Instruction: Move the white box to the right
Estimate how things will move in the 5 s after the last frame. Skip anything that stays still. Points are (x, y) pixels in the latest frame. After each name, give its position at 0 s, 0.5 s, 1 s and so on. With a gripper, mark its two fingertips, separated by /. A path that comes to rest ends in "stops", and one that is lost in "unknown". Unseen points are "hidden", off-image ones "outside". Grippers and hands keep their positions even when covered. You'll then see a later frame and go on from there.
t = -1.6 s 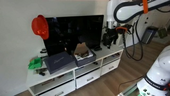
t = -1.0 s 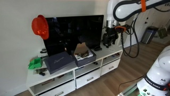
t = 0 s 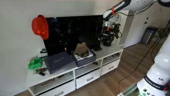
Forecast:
gripper: (106, 44)/(100, 42) (105, 44)/(98, 42) (101, 46)/(95, 43) (95, 48)/(91, 45) (93, 48)/(90, 45) (91, 49)/(88, 46) (89, 51)/(87, 48) (88, 51)/(86, 48) (87, 52)/(86, 49) (86, 52)/(85, 50) (85, 52)/(85, 52)

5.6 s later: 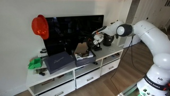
white cardboard box with open flap: (83, 54) (84, 52) (84, 51) (85, 49) (89, 48) (93, 47) (98, 48) (102, 48) (104, 49) (106, 49) (107, 47)
dark blue open shoebox: (84, 57) (84, 57) (84, 57) (84, 57) (84, 57) (84, 57) (84, 57) (84, 57) (84, 58) (86, 64) (90, 82)
gripper: (86, 52)/(86, 52) (88, 51)/(88, 50) (87, 48)/(87, 48) (86, 46)/(86, 46) (89, 44)/(89, 44) (95, 44)/(95, 43) (103, 44)/(103, 43) (105, 44)/(105, 44) (106, 45)/(105, 45) (109, 46)/(109, 46) (111, 45)/(111, 45)

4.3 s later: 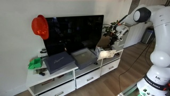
white cardboard box with open flap: (105, 50) (106, 48) (107, 46) (104, 47) (103, 49) stops
dark blue open shoebox: (84, 58) (89, 76) (92, 93) (88, 95) stops
gripper: (108, 46)/(108, 46) (111, 45)/(111, 45) (110, 44)/(110, 44) (107, 45)/(107, 45) (106, 47)/(106, 47) (106, 47)/(106, 47) (105, 46)/(105, 46) (106, 45)/(105, 43) (110, 43)/(108, 41) (110, 42)/(106, 40) (110, 41)/(104, 40)

